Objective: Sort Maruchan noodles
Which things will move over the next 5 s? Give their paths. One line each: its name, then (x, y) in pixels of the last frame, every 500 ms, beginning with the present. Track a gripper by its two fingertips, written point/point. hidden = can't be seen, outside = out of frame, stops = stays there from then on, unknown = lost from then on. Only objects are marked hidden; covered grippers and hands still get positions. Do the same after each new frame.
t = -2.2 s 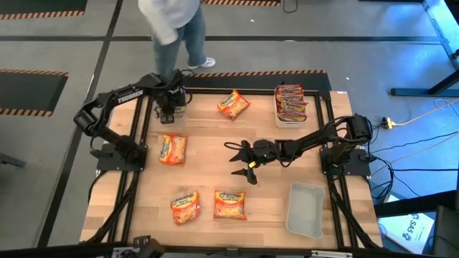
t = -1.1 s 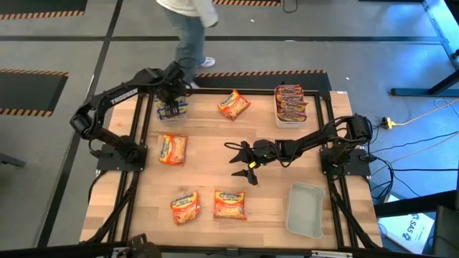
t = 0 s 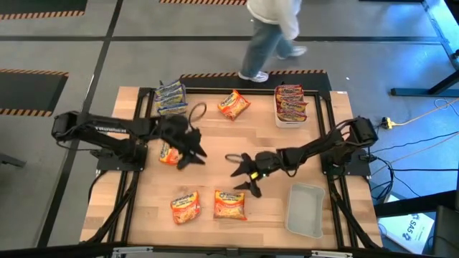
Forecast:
orange Maruchan noodle packet: (229, 205) (229, 205) (229, 205) (230, 204) (231, 203) (230, 203) (229, 203) (228, 203) (227, 204) (226, 204) (219, 201)
robot's left gripper: (207, 156)/(205, 163) (207, 187)/(205, 195) (216, 205)/(214, 213) (221, 208)/(219, 216) (219, 205)/(217, 214) (218, 204)/(217, 213) (219, 204)/(218, 213) (221, 205)/(220, 213) (217, 204)/(215, 213) (218, 192)/(217, 203) (218, 197)/(216, 209)
robot's right gripper: (233, 188)/(231, 177) (237, 208)/(236, 195) (242, 214)/(246, 205) (240, 212)/(246, 206) (237, 208)/(242, 201) (233, 208)/(238, 201) (228, 208)/(232, 200) (228, 207)/(231, 201) (229, 206)/(230, 203) (227, 209)/(227, 204) (221, 205)/(222, 200)

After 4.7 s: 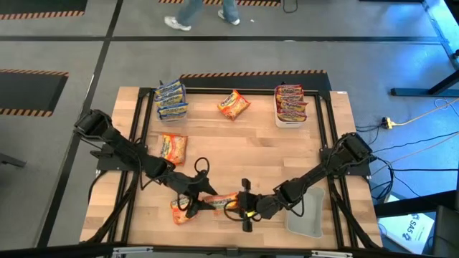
orange Maruchan noodle packet: (222, 202) (218, 201) (217, 201) (217, 194) (221, 189) (222, 190) (224, 191) (227, 195) (263, 190) (300, 194) (304, 192)
robot's left gripper: (218, 196)/(216, 208) (218, 198)/(216, 208) (217, 200)/(216, 207) (218, 192)/(217, 199) (218, 186)/(217, 192) (218, 189)/(217, 195) (218, 186)/(217, 195) (214, 189)/(211, 198) (211, 190)/(208, 199) (211, 189)/(209, 198) (213, 186)/(211, 196)
robot's right gripper: (224, 207)/(225, 202) (221, 206)/(221, 200) (227, 211)/(227, 199) (228, 202)/(227, 187) (219, 194)/(219, 179) (218, 199)/(219, 186) (219, 194)/(219, 191) (229, 196)/(229, 194) (263, 193)/(263, 191) (303, 197)/(304, 195) (307, 194)/(307, 193)

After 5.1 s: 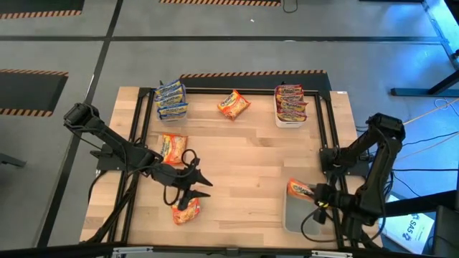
robot's left gripper: (213, 186)/(211, 195) (213, 186)/(211, 196) (213, 186)/(210, 196) (213, 187)/(210, 196) (213, 184)/(211, 194) (206, 189)/(205, 198) (187, 203)/(185, 212) (181, 209)/(180, 217) (181, 208)/(181, 217) (188, 206)/(187, 215) (188, 211)/(186, 220)
robot's right gripper: (305, 193)/(305, 191) (300, 191)/(300, 189) (298, 191)/(298, 189) (300, 192)/(302, 184) (303, 194)/(306, 185) (267, 197)/(269, 188) (227, 202)/(229, 191) (217, 201)/(220, 191) (213, 202)/(217, 194) (204, 202)/(209, 194) (208, 202)/(212, 194)

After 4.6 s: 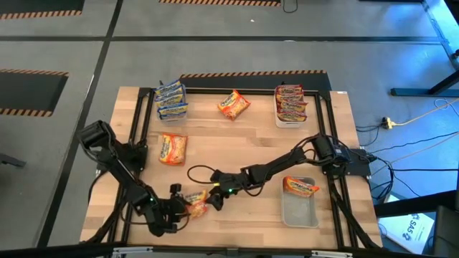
orange Maruchan noodle packet: (194, 205) (194, 206) (193, 206) (195, 206) (200, 204) (201, 202) (202, 202) (201, 203) (201, 205) (216, 200) (247, 200)
robot's left gripper: (190, 204)/(189, 213) (186, 215)/(184, 224) (181, 224)/(180, 233) (180, 201)/(180, 210) (186, 212)/(185, 221) (194, 208)/(194, 217) (195, 207)/(195, 216) (195, 207)/(195, 216) (189, 215)/(188, 225) (189, 214)/(188, 224) (195, 212)/(194, 221)
robot's right gripper: (204, 201)/(209, 193) (208, 200)/(212, 193) (199, 182)/(204, 175) (201, 200)/(205, 192) (201, 199)/(206, 191) (201, 206)/(206, 199) (200, 204)/(204, 198) (201, 207)/(204, 202) (203, 208)/(204, 205) (217, 199)/(217, 195) (251, 202)/(250, 196)

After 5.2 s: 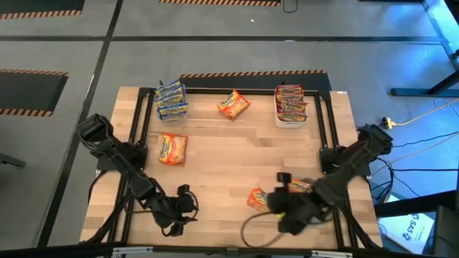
orange Maruchan noodle packet: (262, 201) (297, 199) (300, 199) stops
orange Maruchan noodle packet: (173, 149) (173, 149) (173, 149) (173, 149) (173, 149) (173, 149) (173, 149) (173, 149) (173, 150) (184, 156) (190, 162)
robot's left gripper: (198, 211)/(197, 220) (202, 207)/(201, 216) (204, 205)/(203, 214) (207, 200)/(207, 209) (206, 201)/(206, 210) (206, 202)/(205, 211) (210, 195)/(209, 204) (177, 151)/(183, 159) (173, 145)/(181, 148) (191, 158)/(195, 166) (196, 162)/(200, 169)
robot's right gripper: (266, 204)/(266, 198) (298, 201)/(299, 197) (302, 199)/(303, 194) (303, 202)/(303, 197) (300, 201)/(300, 196) (301, 203)/(303, 190) (267, 208)/(271, 194) (233, 196)/(236, 184) stops

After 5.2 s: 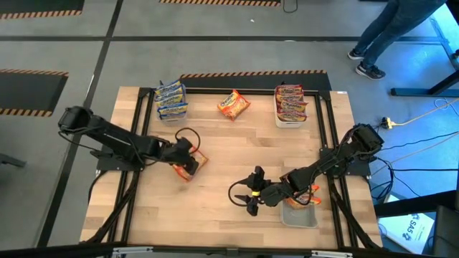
orange Maruchan noodle packet: (190, 164) (198, 169) (205, 178) (206, 183) (207, 188) (207, 189) (205, 191) (204, 191) (205, 191) (214, 192) (222, 192)
robot's left gripper: (193, 158)/(198, 163) (200, 171)/(204, 178) (210, 186)/(210, 195) (200, 189)/(200, 199) (203, 195)/(202, 205) (202, 196)/(201, 206) (202, 195)/(202, 205) (202, 195)/(201, 205) (199, 193)/(198, 204) (195, 190)/(195, 201) (196, 188)/(196, 199)
robot's right gripper: (234, 195)/(238, 183) (235, 195)/(238, 183) (234, 195)/(237, 183) (223, 180)/(227, 171) (207, 174)/(210, 166) (209, 186)/(212, 179) (208, 194)/(211, 188) (208, 191)/(209, 188) (206, 189)/(207, 188) (215, 192)/(215, 191) (229, 193)/(229, 193)

